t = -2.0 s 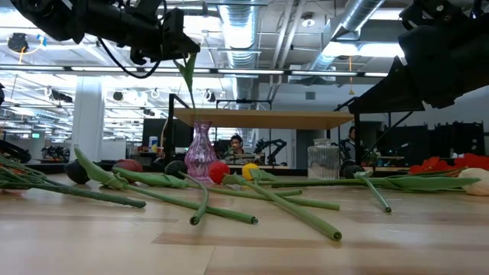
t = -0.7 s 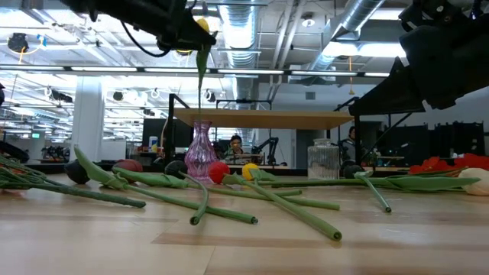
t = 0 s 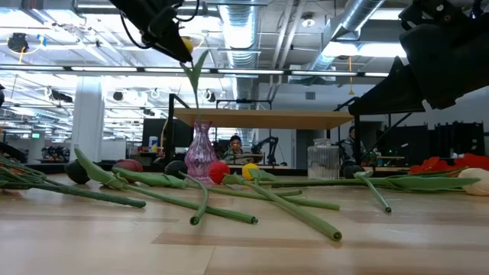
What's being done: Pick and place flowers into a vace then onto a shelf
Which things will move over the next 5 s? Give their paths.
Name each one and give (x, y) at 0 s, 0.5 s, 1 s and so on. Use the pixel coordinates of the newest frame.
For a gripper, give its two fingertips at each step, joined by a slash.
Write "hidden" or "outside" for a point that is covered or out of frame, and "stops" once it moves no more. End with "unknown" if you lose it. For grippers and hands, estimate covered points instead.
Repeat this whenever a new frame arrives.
cream tulip: (401, 183) (401, 183) (401, 183) (401, 183) (401, 183) (401, 183) (401, 183) (412, 186) (429, 173) (431, 136) (428, 103)
black tulip: (366, 183) (366, 183) (366, 183) (366, 183) (366, 183) (366, 183) (366, 183) (366, 183) (362, 179) (351, 175) (335, 180)
red tulip: (270, 196) (270, 196) (270, 196) (270, 196) (270, 196) (270, 196) (270, 196) (269, 197) (264, 197) (259, 197) (259, 197)
robot's left gripper: (185, 62)/(190, 61) (176, 65)/(181, 65) (180, 33)/(183, 31) outside outside outside stops
robot's right gripper: (350, 110)/(355, 111) (350, 111)/(355, 111) (350, 111)/(355, 112) (350, 110)/(354, 111) (362, 123)/(361, 120) (426, 166)/(417, 159) (440, 187)/(430, 178) (466, 201)/(465, 200) outside outside outside

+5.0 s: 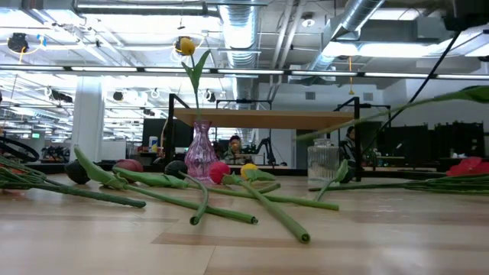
cream tulip: (428, 103) (455, 57) (405, 48) (335, 57) (306, 45) (285, 32) (266, 27) (252, 21) (257, 10) (254, 11) (249, 15)
robot's left gripper: outside outside outside outside outside outside outside (235, 12)/outside (265, 18)/outside (267, 12)/outside (266, 5)/outside
robot's right gripper: outside outside (417, 64)/(416, 63) (372, 71)/(371, 70) (328, 23)/(327, 21) (312, 18)/(312, 18) (298, 16)/(298, 16) (292, 8)/(292, 7) (291, 4)/(290, 3) stops

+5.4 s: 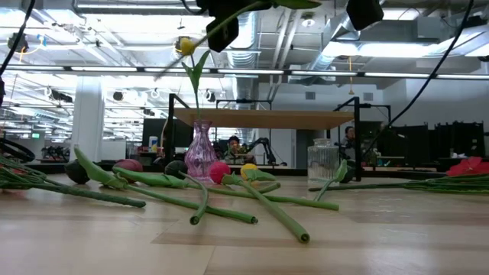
cream tulip: (244, 18) (243, 17) (237, 35) (191, 3) hidden hidden hidden hidden hidden (205, 2) (205, 9)
robot's left gripper: (267, 2)/(267, 1) (268, 0)/outside (256, 26)/(256, 24) outside outside outside outside outside outside outside outside
robot's right gripper: (290, 2)/(290, 2) (291, 10)/outside outside outside (314, 38)/(318, 32) (347, 84)/(347, 84) (287, 56)/(287, 56) outside outside (379, 1)/(379, 1) (367, 14)/(367, 15)

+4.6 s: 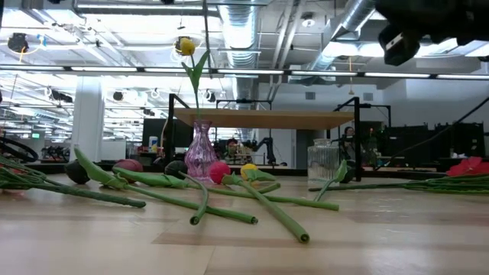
cream tulip: (205, 2) (205, 9) (208, 12) (211, 17) (214, 23) (207, 32) (207, 36) (208, 47) (209, 52) stops
robot's left gripper: outside outside outside outside outside (213, 15)/(213, 14) (212, 20)/(212, 19) (214, 32)/(214, 32) (214, 36)/(215, 36) stops
robot's right gripper: (375, 6)/(375, 6) (367, 14)/(367, 15) (368, 23)/(368, 23) (368, 27)/(368, 27) (368, 39)/(368, 39) (360, 49)/(360, 49) stops

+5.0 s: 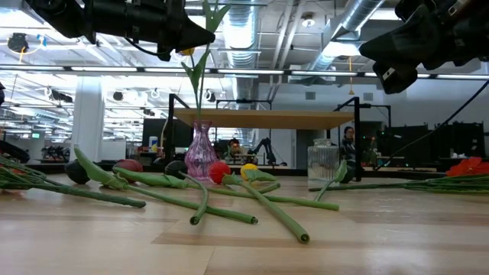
cream tulip: (209, 56) (208, 69) (223, 77) stops
robot's left gripper: (213, 39)/(214, 38) (212, 42)/(215, 38) (212, 46)/(215, 41) (211, 37)/(214, 32) (205, 3)/outside outside stops
robot's right gripper: (360, 51)/(360, 51) (360, 51)/(360, 51) (360, 51)/(360, 51) (360, 53)/(360, 53) (366, 70)/(366, 70) (386, 129)/(386, 129) (362, 108)/(362, 108) (358, 115)/(358, 115) (349, 114)/(349, 114) (352, 119)/(355, 126) (355, 124)/(359, 133)

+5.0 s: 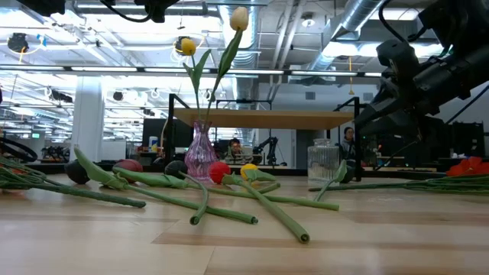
robot's right gripper: (355, 124)/(359, 133) (350, 146)/(356, 154) (346, 157)/(352, 165) (344, 160)/(350, 168) (342, 161)/(350, 171) (341, 160)/(352, 174) (337, 158)/(348, 171) (336, 159)/(347, 171) (336, 163)/(347, 174) stops

